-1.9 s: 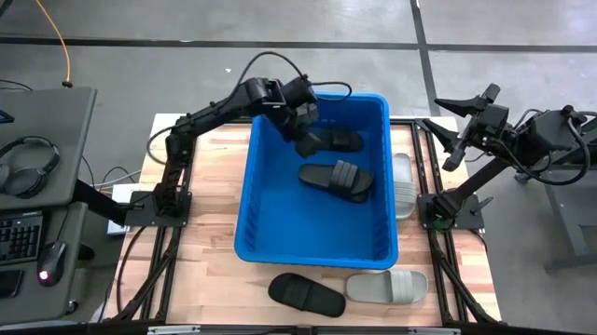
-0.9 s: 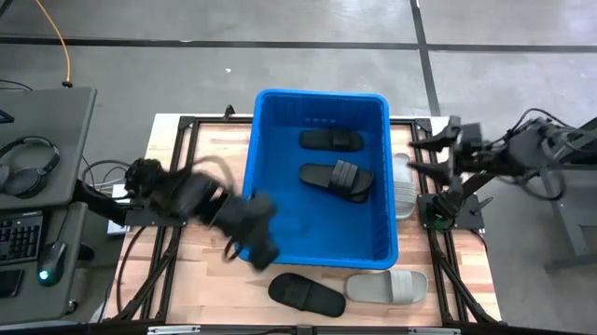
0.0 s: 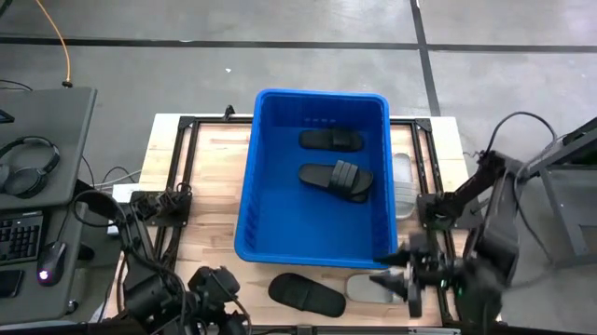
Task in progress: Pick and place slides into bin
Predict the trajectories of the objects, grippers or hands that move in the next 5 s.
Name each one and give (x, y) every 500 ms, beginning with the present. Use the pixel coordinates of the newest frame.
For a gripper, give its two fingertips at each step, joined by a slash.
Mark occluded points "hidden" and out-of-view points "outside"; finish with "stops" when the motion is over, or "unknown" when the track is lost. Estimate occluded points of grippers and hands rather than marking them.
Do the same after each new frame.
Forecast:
black slide sandal: (307, 295) (307, 295) (307, 295) (307, 295) (307, 295) (307, 295) (307, 295) (307, 295) (307, 295) (312, 300) (317, 304)
robot's right gripper: (370, 277)/(372, 261) (363, 319)/(365, 310) (340, 331)/(342, 327) (313, 321)/(317, 320) (296, 312)/(300, 314) (296, 314)/(304, 314) (295, 304)/(304, 305) (290, 306)/(298, 307) (294, 301)/(297, 301) (301, 310)/(301, 310) (308, 314)/(308, 314)

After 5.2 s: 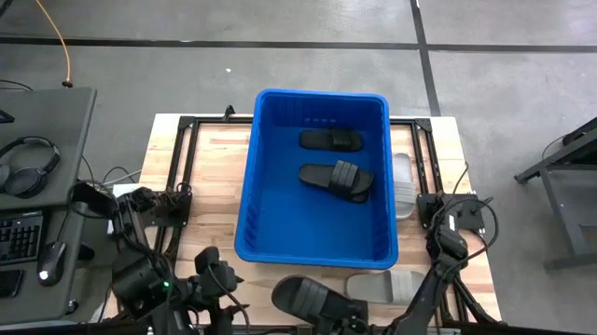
black slide sandal: (319, 303) (333, 263) (344, 208) (345, 183) (346, 157) (345, 138) (341, 142) (338, 147) stops
robot's left gripper: (242, 282)/(247, 305) (240, 252)/(246, 274) (243, 221)/(251, 242) (264, 171)/(275, 187) (282, 146)/(295, 165) (286, 147)/(295, 167) (278, 145)/(289, 170) (291, 155)/(298, 179) (298, 161)/(299, 166) stops
robot's right gripper: (310, 312)/(310, 312) (326, 271)/(326, 271) (336, 223)/(336, 223) (340, 178)/(340, 178) (346, 161)/(346, 161) (339, 162)/(339, 162) (336, 167)/(336, 167) (334, 172)/(334, 172) stops

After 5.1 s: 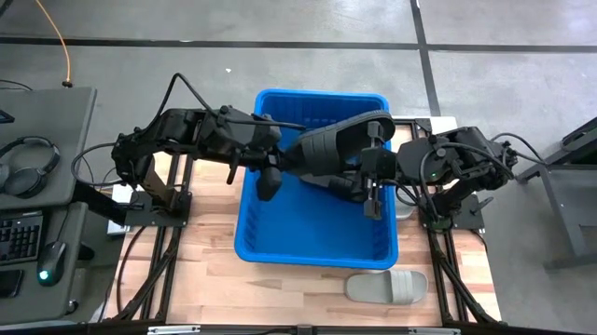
black slide sandal: (337, 145) (336, 133) (342, 87) (313, 35) (354, 45) (358, 44) (374, 49) (376, 52) (385, 49) (406, 33) (376, 71)
robot's left gripper: (298, 161)/(298, 162) (297, 151)/(298, 153) (306, 118)/(307, 120) (312, 75)/(312, 77) (339, 95)/(339, 97) (344, 96)/(343, 98) (346, 94)/(346, 96) (348, 95)/(348, 97) (348, 96)/(348, 101) (344, 103)/(346, 113) (277, 97)/(281, 114)
robot's right gripper: (334, 173)/(334, 171) (356, 141)/(363, 121) (414, 86)/(421, 71) (397, 91)/(400, 71) (365, 102)/(366, 82) (359, 107)/(359, 86) (359, 109)/(359, 88) (354, 99)/(354, 93) (358, 91)/(359, 88) (383, 70)/(383, 67) (363, 103)/(364, 102)

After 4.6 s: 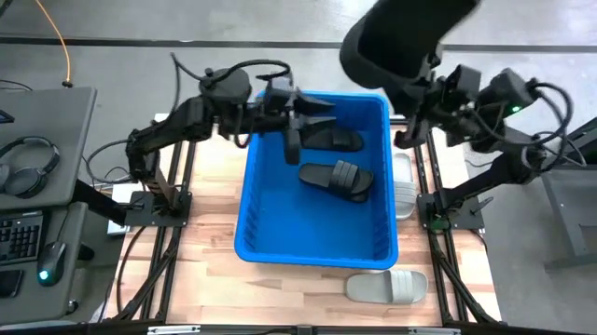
black slide sandal: (410, 30) (367, 81) (323, 132) (312, 154) (312, 156) (312, 155) (312, 145) (317, 120) (326, 122) (332, 124) (333, 126)
robot's left gripper: (335, 107)/(337, 119) (269, 101)/(273, 120) (267, 121)/(271, 148) (267, 132)/(268, 155) (269, 138)/(269, 151) (272, 141)/(273, 145) (271, 128)/(272, 132) (284, 108)/(286, 110) (306, 114)/(308, 115) (317, 116)/(319, 116) (325, 122)/(327, 121)
robot's right gripper: (381, 68)/(381, 66) (360, 113)/(361, 111) (345, 149)/(345, 148) (343, 166)/(343, 165) (342, 166)/(342, 165) (342, 167)/(342, 165) (360, 161)/(364, 144) (392, 138)/(393, 125) (393, 139)/(394, 125) (393, 149)/(392, 135) (394, 151)/(393, 137)

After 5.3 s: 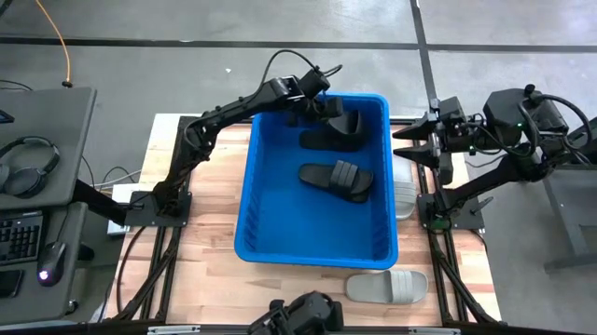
robot's left gripper: (325, 120)/(328, 119) (325, 123)/(328, 122) (310, 122)/(323, 121) (302, 122)/(316, 124) (310, 128)/(317, 131) (287, 126)/(290, 129) (272, 143)/(274, 148) stops
robot's right gripper: (393, 151)/(393, 137) (390, 149)/(390, 136) (387, 152)/(387, 138) (387, 151)/(387, 137) (399, 156)/(397, 142) (427, 162)/(428, 152) (427, 189)/(428, 181) (445, 134)/(446, 131) (439, 125)/(444, 120) (440, 99)/(450, 95) (417, 96)/(429, 90)

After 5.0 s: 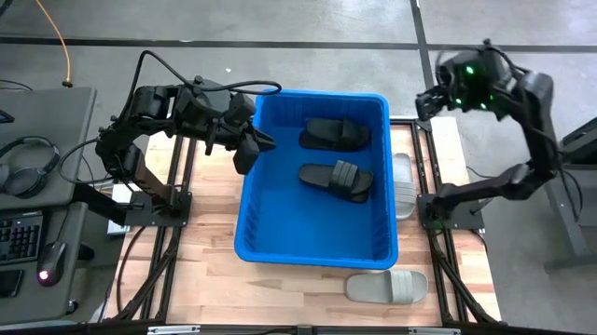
robot's left gripper: (272, 142)/(275, 147) (272, 141)/(274, 147) (272, 146)/(274, 151) (270, 147)/(273, 152) (270, 147)/(273, 152) (271, 148)/(273, 153) (271, 148)/(273, 153) (270, 148)/(273, 153) (270, 149)/(272, 154) stops
robot's right gripper: (417, 96)/(429, 90) (408, 119)/(417, 116) (407, 159)/(415, 156) (411, 173)/(417, 169) (410, 175)/(413, 168) (408, 173)/(409, 166) (412, 187)/(413, 180) (405, 180)/(406, 173) (404, 184)/(404, 178) (404, 187)/(405, 182) (407, 194)/(408, 189)

